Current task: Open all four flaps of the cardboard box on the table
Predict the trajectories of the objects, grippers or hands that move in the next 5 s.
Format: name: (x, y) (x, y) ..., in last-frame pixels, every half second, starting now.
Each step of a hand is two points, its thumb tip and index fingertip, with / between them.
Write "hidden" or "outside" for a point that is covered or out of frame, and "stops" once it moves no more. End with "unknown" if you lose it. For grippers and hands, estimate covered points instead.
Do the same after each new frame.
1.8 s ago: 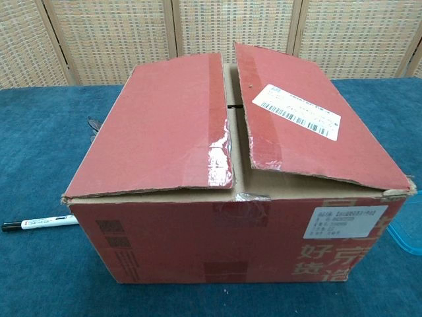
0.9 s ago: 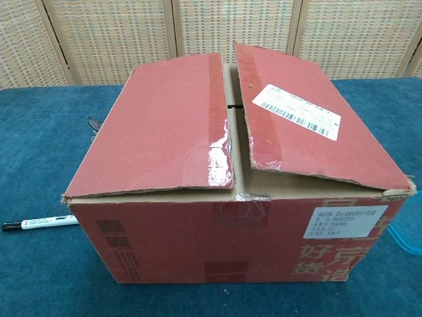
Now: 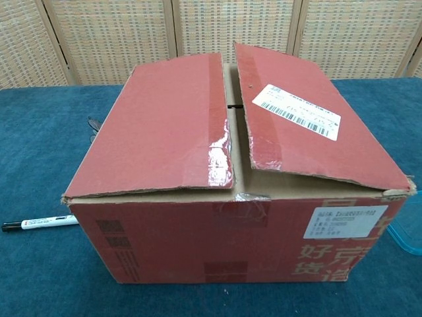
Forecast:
red box flap with barcode label: (307, 117) (307, 117) (307, 117) (307, 117) (307, 117) (313, 115) (327, 105) (352, 92) (376, 78) (398, 77) (378, 126)
right robot hand: outside outside (282, 35)/(220, 59) (260, 68)/(211, 93) (261, 79)/(222, 106) (265, 73)/(233, 104) (282, 42)/(251, 78) (314, 10)/(281, 46) (357, 0)/(319, 14) outside outside

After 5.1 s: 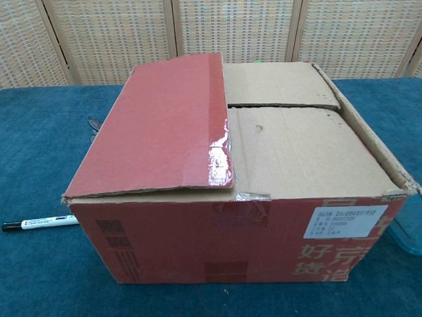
plain red box flap: (164, 127) (164, 127) (164, 127) (164, 127) (164, 127) (164, 126) (162, 122) (151, 106) (119, 98) (75, 87) (51, 105)
left robot hand: outside (0, 40)/(13, 12) (40, 38)/(107, 19) (139, 40)/(194, 59) (216, 52)/(255, 94) (223, 64)/(241, 111) (216, 54)/(223, 101) (191, 17)/(202, 66) (157, 0)/(171, 34) outside (0, 7)/(3, 0)

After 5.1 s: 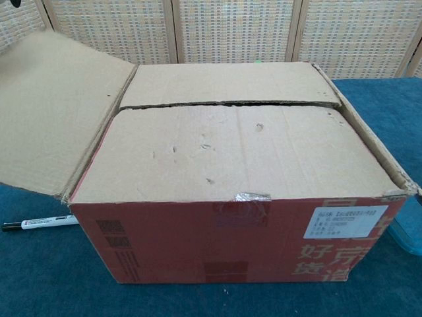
plain red box flap: (48, 113) (66, 151) (72, 161) stops
brown cardboard box flap: (228, 84) (228, 84) (228, 84) (228, 84) (228, 83) (229, 72) (229, 35) (226, 24) (225, 28) (223, 56) (223, 61)
left robot hand: (0, 7)/(3, 0) (28, 29)/(62, 4) (88, 69)/(124, 16) (139, 99)/(166, 40) (158, 110)/(181, 50) (162, 92)/(179, 30) (147, 28)/(158, 0) (140, 0)/(155, 0) (135, 0)/(155, 0) (134, 12)/(149, 0) (133, 24)/(140, 32)

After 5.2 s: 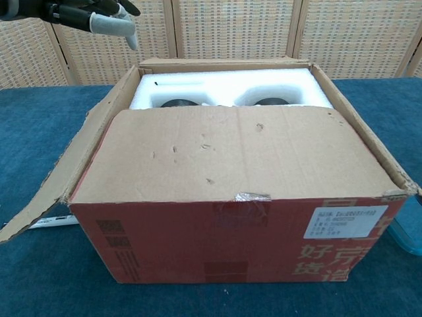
scuffed brown cardboard box flap: (232, 153) (232, 153) (232, 154) (233, 149) (234, 129) (236, 102) (237, 104) (237, 190) (240, 263) stops
left robot hand: (133, 29)/(135, 48) (151, 67)/(150, 84) (164, 94)/(161, 105) (164, 90)/(161, 101) (156, 46)/(160, 64) (144, 13)/(162, 23) outside (26, 110)/(117, 110) (10, 59)/(103, 59) (2, 29)/(63, 0) outside

